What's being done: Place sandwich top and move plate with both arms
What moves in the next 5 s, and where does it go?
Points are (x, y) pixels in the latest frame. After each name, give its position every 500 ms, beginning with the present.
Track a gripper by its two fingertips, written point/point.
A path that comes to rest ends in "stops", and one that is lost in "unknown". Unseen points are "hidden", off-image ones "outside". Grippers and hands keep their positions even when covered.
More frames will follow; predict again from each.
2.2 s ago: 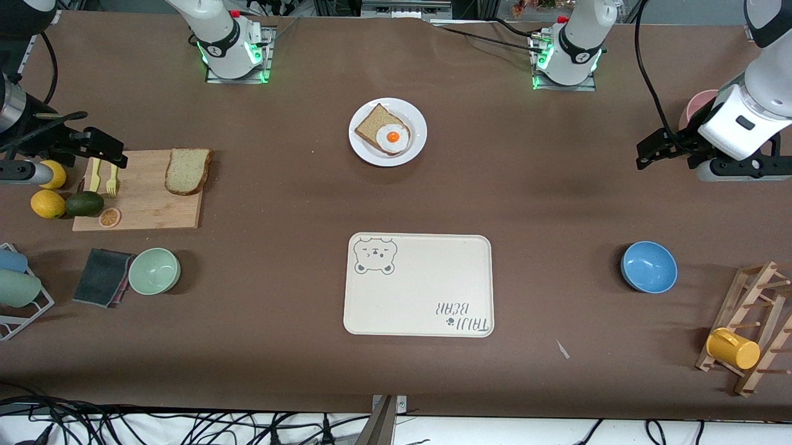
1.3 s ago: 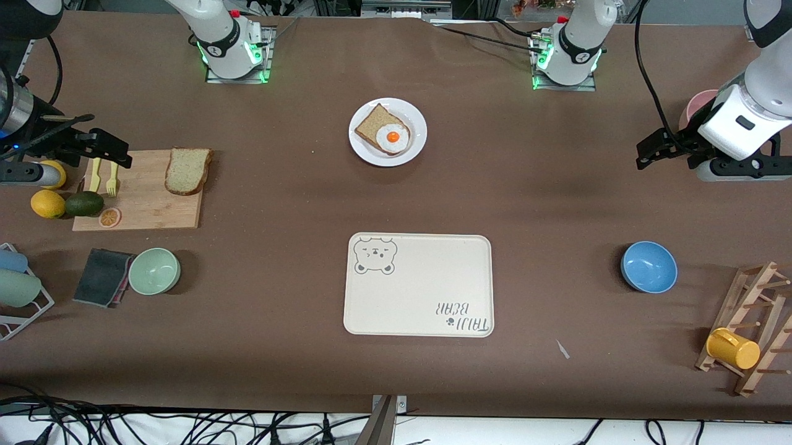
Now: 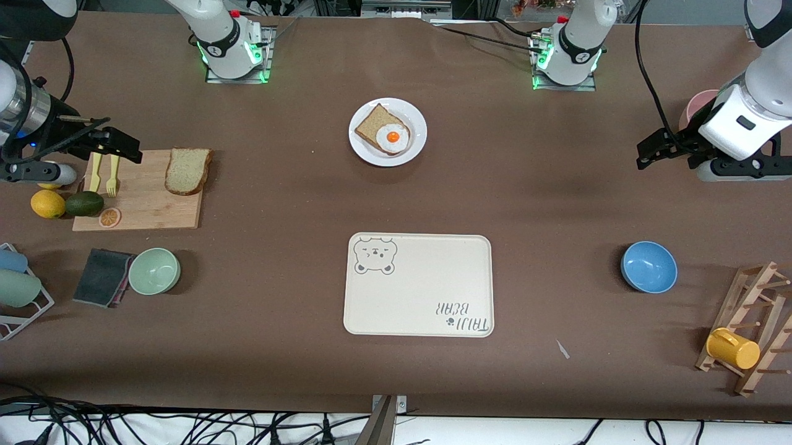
robot's left gripper: (639, 164)/(686, 164) (639, 165)/(687, 164) (602, 173)/(647, 175) (597, 174)/(642, 177) (598, 172)/(643, 176) (596, 171)/(641, 175) (598, 171)/(643, 175) (600, 172)/(646, 175) stops
robot's right gripper: (90, 155)/(138, 158) (105, 157)/(151, 159) (145, 167)/(189, 167) (180, 174)/(218, 175) (193, 167)/(226, 169) (191, 165)/(219, 166) (186, 165)/(212, 168) (189, 166)/(212, 169) (190, 166)/(211, 169) (193, 167)/(205, 169) (201, 166)/(204, 167)

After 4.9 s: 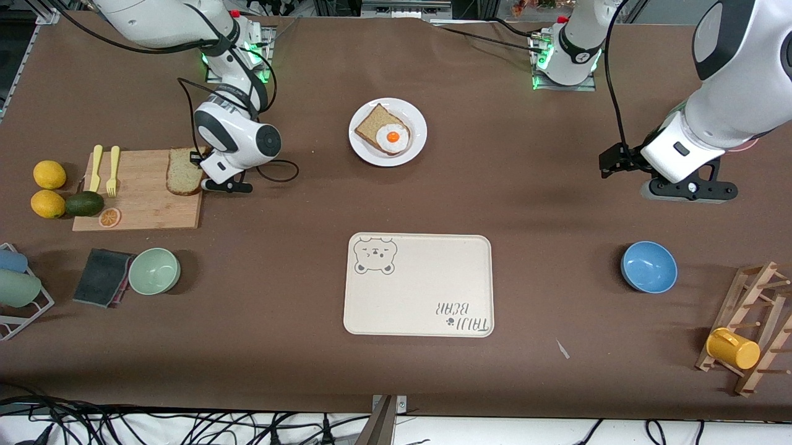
plain bread slice: (187, 171) (208, 173) (259, 161) (331, 140) (374, 129) (390, 126) stops
robot's left gripper: (604, 173)/(650, 176) (605, 173)/(652, 176) (606, 173)/(653, 176) (611, 174)/(657, 177) (614, 175)/(661, 177) (614, 175)/(661, 177) (614, 176)/(660, 178) (612, 177)/(659, 179) (605, 180)/(651, 182) (581, 197)/(624, 201) (534, 195)/(574, 205)
robot's right gripper: (199, 166)/(202, 166) (208, 166)/(211, 167) (270, 153)/(272, 153) (347, 122)/(350, 122) (385, 116)/(387, 116) (397, 107)/(399, 106) (394, 112)/(398, 111) (389, 105)/(412, 101) (336, 115)/(373, 110) (263, 130)/(306, 132) (195, 148)/(239, 158)

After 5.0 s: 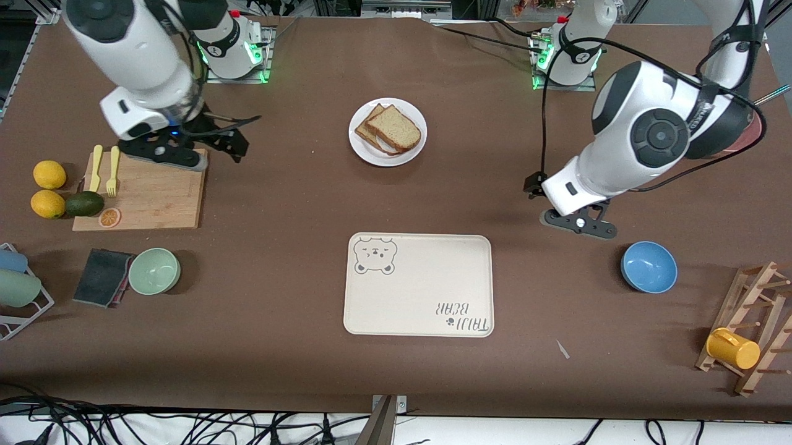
robot's left gripper: (531, 194)/(571, 204) (517, 180)/(555, 192) (497, 164)/(532, 176) (468, 179)/(499, 188) (454, 187)/(482, 193) (446, 170)/(468, 177) (447, 147)/(463, 155) (421, 117)/(436, 130) (420, 117)/(431, 129) (417, 120)/(426, 129) (418, 121)/(421, 124)
robot's right gripper: (191, 149)/(235, 159) (118, 139)/(163, 150) (81, 141)/(129, 146) (68, 141)/(119, 142) (50, 142)/(101, 141) (55, 144)/(106, 143) (58, 146)/(109, 144) stops

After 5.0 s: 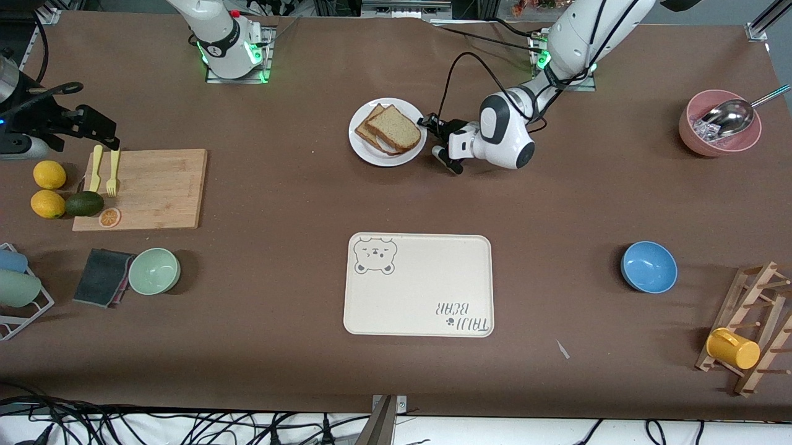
plain bread slice: (394, 129) (392, 121) (394, 137) (391, 161) (396, 203) (409, 238) (415, 257) (415, 267) (413, 273) stops
white round plate: (387, 132) (386, 129) (387, 145) (384, 172) (390, 216) (403, 252) (409, 271) (409, 280) (407, 285) stops
toast with fried egg: (382, 130) (381, 126) (381, 142) (377, 167) (381, 211) (394, 247) (400, 266) (402, 275) (400, 280) stops
robot's left gripper: (418, 121)/(421, 124) (418, 122)/(419, 123) (419, 132)/(420, 132) (419, 157)/(419, 157) (424, 192)/(425, 193) (435, 231)/(436, 231) (443, 247)/(444, 248) (437, 253)/(437, 253) (432, 257)/(433, 257) (434, 263)/(442, 263) (444, 260)/(458, 261)

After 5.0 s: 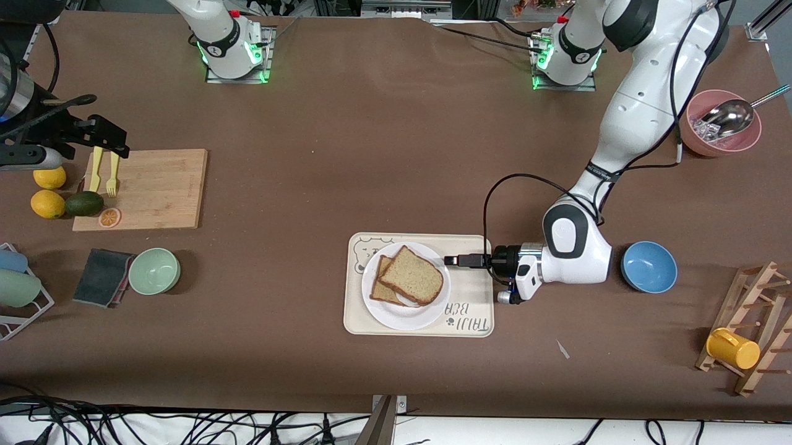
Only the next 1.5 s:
robot's left gripper: (444, 260)/(459, 261) (467, 253)/(488, 258) (513, 241)/(546, 248) (582, 226)/(626, 232)

